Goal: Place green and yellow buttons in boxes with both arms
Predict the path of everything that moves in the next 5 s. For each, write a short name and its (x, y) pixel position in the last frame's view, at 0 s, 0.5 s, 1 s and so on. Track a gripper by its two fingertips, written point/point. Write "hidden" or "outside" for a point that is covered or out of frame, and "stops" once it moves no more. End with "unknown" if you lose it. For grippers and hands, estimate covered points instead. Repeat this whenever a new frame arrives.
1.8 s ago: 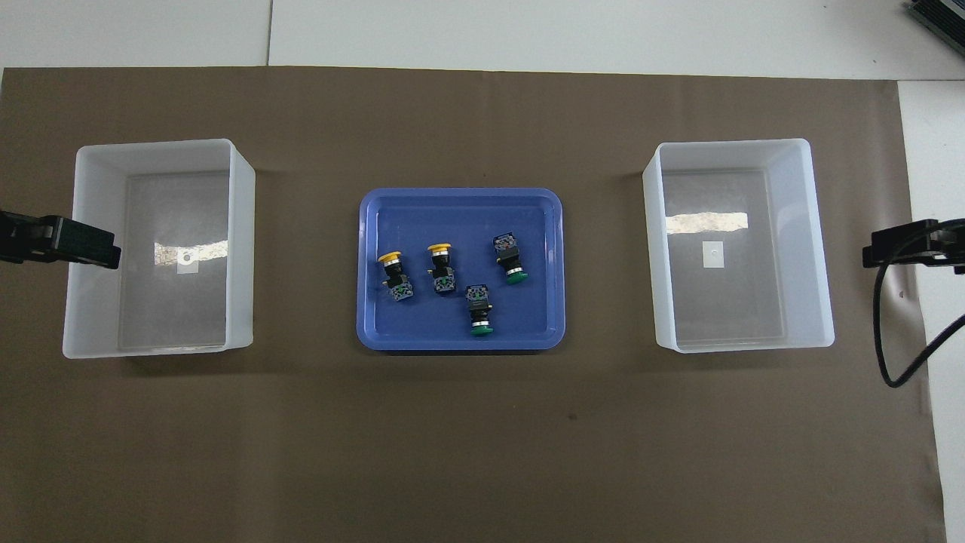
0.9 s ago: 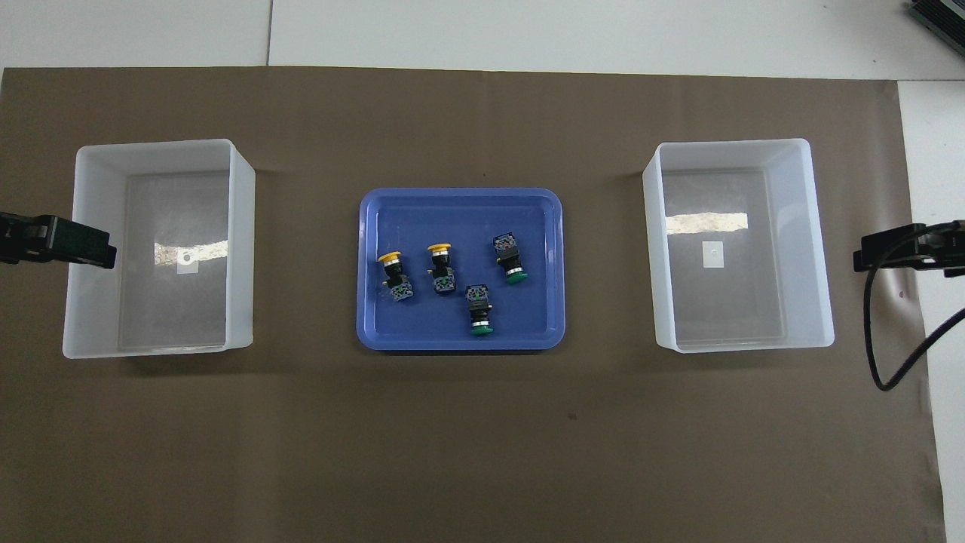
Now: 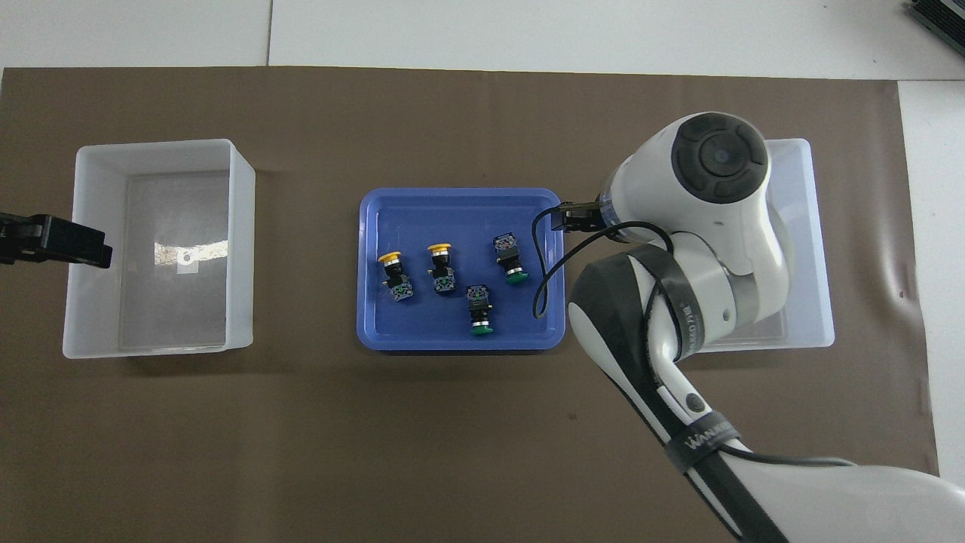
green push button: (510, 258) hidden hidden hidden (581, 208) (691, 194) (737, 197) (727, 209) (728, 213) hidden hidden
robot's left gripper: (100, 256)/(9, 254) (104, 257)/(14, 253) (105, 257)/(14, 253) (109, 258)/(19, 254) (142, 248)/(54, 245) (281, 253)/(208, 259) (373, 267)/(313, 276) (407, 272)/(355, 282) (420, 277)/(379, 286) (413, 278)/(391, 282) (374, 249)/(351, 255)
robot's right gripper: (631, 223)/(569, 224) (548, 237)/(492, 242) (533, 247)/(483, 256) (526, 257)/(499, 262) (548, 234)/(524, 238) (722, 181)/(695, 185) (755, 197)/(731, 200) (738, 212)/(715, 216) (770, 193)/(715, 201) (747, 201)/(686, 206) (640, 230)/(581, 235)

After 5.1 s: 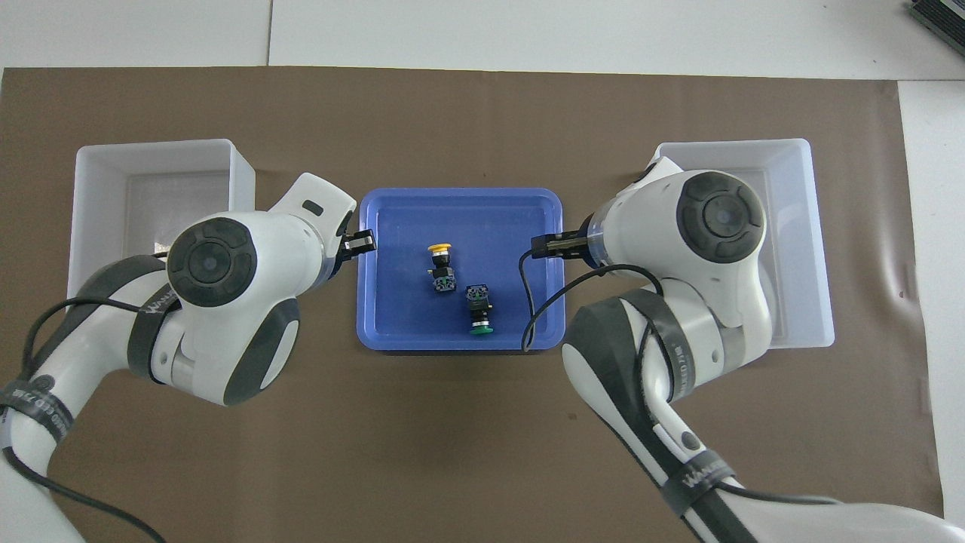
yellow push button: hidden (220, 223) (130, 211) (151, 209) (182, 195) (194, 188) (207, 192) stops
green push button: (480, 309) (480, 309) (480, 309) (491, 305) (586, 241) (705, 247) (725, 266) (715, 268) stops
robot's left gripper: (352, 244)/(328, 250) (235, 238)/(207, 243) (143, 230)/(116, 231) (159, 225)/(134, 223) (195, 208)/(173, 209) (209, 200)/(187, 203) (203, 179)/(149, 184) (202, 196)/(140, 198) (329, 227)/(266, 231) (418, 252)/(359, 255) (453, 259)/(399, 260)
robot's right gripper: (606, 243)/(547, 248) (529, 285)/(474, 292) (510, 302)/(461, 312) (501, 302)/(480, 305) (596, 240)/(571, 240) (732, 237)/(709, 240) (734, 263)/(713, 266) (747, 257)/(698, 263) (792, 218)/(732, 220) (895, 224)/(822, 225) outside/(900, 242)

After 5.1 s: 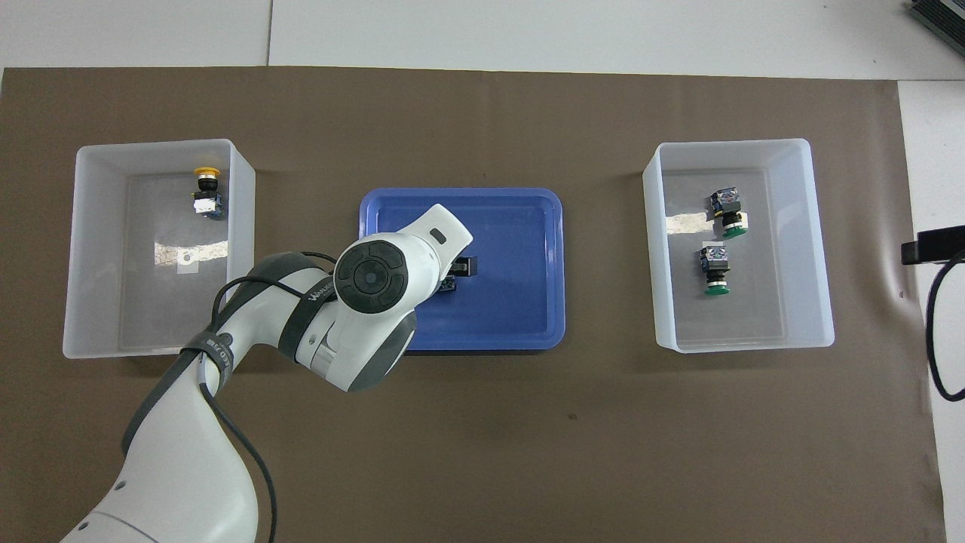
yellow push button: (442, 268) (442, 268) (418, 263) (343, 246) (215, 216) (145, 216) (156, 208) (173, 195) stops
robot's left gripper: (457, 261)/(405, 261) (456, 257)/(419, 258) (441, 253)/(423, 254) (352, 233)/(330, 234) (219, 199)/(196, 198) (150, 207)/(128, 204) (163, 196)/(143, 193) (177, 183)/(131, 174) (166, 211)/(105, 204) (200, 247)/(128, 245) (153, 224)/(66, 220)

